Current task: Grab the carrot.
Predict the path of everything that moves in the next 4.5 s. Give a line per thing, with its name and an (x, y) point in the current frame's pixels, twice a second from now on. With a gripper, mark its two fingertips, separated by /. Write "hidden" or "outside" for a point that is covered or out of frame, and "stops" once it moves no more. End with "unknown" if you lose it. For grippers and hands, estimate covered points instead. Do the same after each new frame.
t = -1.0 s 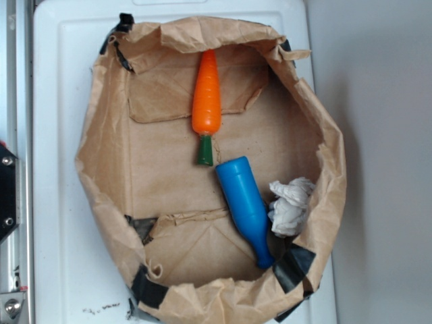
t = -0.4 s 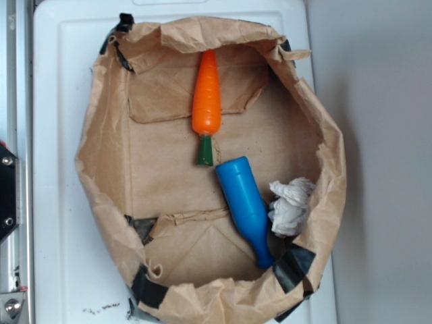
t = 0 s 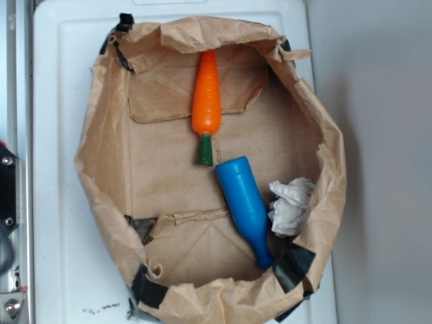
black robot gripper: outside (13, 101)/(75, 95) (49, 102)/(110, 92) (143, 104)/(204, 86) (169, 112)/(219, 74) (170, 114)/(221, 77) (169, 126)/(211, 92) (194, 129)/(234, 94) (197, 131)/(235, 98) (195, 132)/(231, 101)

